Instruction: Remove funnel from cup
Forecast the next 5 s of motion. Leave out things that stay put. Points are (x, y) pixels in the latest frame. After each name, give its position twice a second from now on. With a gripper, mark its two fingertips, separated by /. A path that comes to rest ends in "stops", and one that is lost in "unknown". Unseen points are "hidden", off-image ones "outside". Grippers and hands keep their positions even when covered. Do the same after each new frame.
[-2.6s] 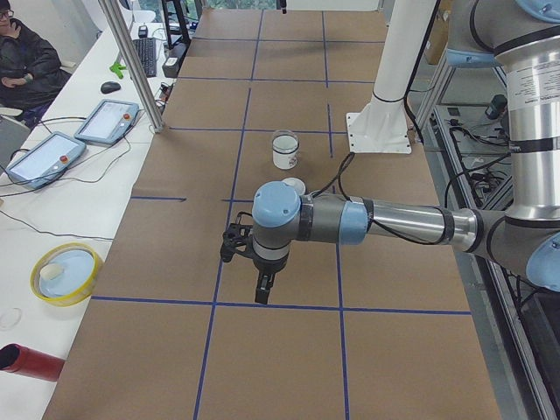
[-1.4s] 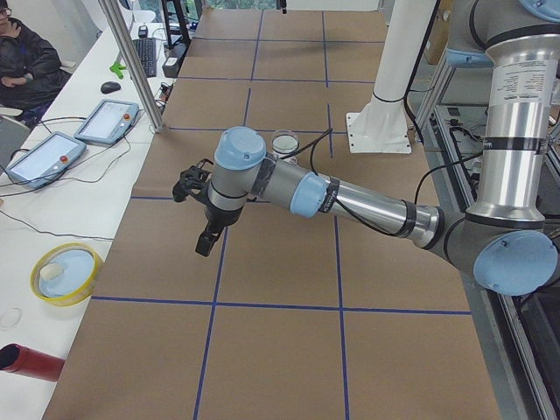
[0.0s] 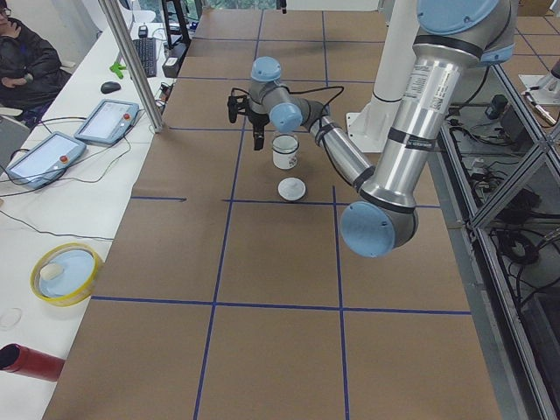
clear funnel: (284, 141) (284, 141) (285, 141) (287, 139) (286, 137) (263, 132) (239, 127) (217, 127) (203, 150) (196, 162) (197, 161)
robot's left gripper: (258, 149)/(257, 129) (286, 135)/(280, 119) (286, 136)/(280, 121) (285, 138)/(283, 131) (286, 130)/(286, 129) (279, 110)/(278, 109) (242, 99)/(242, 99) (206, 117)/(205, 116) (189, 143)/(188, 142) (190, 153)/(188, 150) (197, 149)/(188, 130)

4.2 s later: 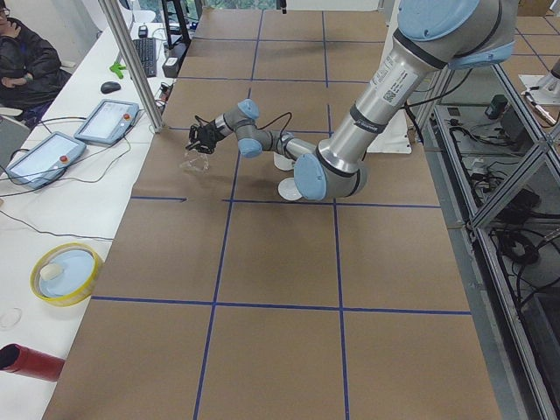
robot's left gripper: (189, 150)/(188, 149) (193, 154)/(186, 143) (206, 145)/(198, 124) (225, 147)/(227, 127) (246, 173)/(253, 155) (273, 187)/(278, 169) (288, 188)/(291, 171) (290, 187)/(293, 174) (290, 189)/(292, 176) stops

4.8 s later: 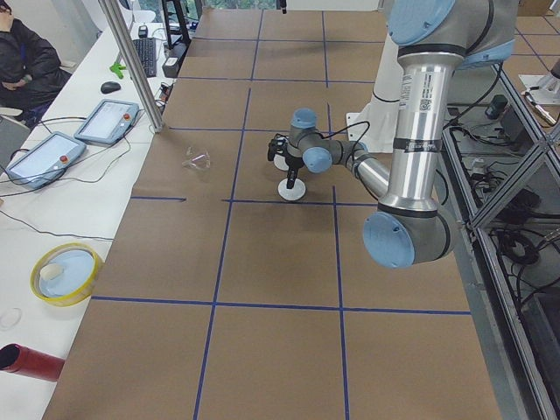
white round lid: (291, 189) (291, 189) (291, 189) (293, 171) (295, 149) (290, 143) stops
robot's left gripper: (290, 188)/(292, 178) (290, 188)/(292, 178) (290, 187)/(292, 180) (290, 178)/(291, 171) (293, 148)/(294, 141) (287, 129)/(288, 123) (281, 134)/(282, 129) (281, 138)/(282, 132) (282, 138)/(283, 132) stops

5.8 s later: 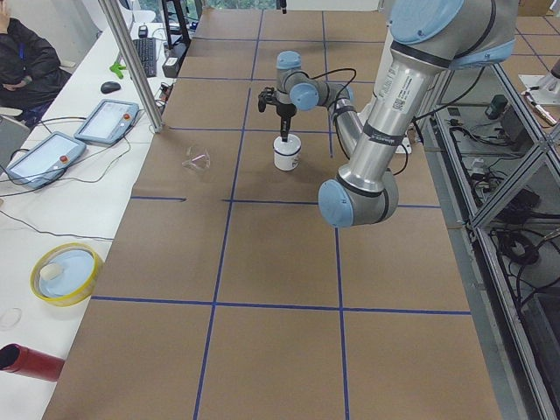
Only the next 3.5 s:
robot's left gripper: (285, 142)/(286, 136) (285, 144)/(287, 131) (274, 141)/(279, 125) (238, 165)/(249, 148) (220, 243)/(232, 219) (223, 299)/(236, 269) (239, 308)/(249, 277) (241, 301)/(250, 270)

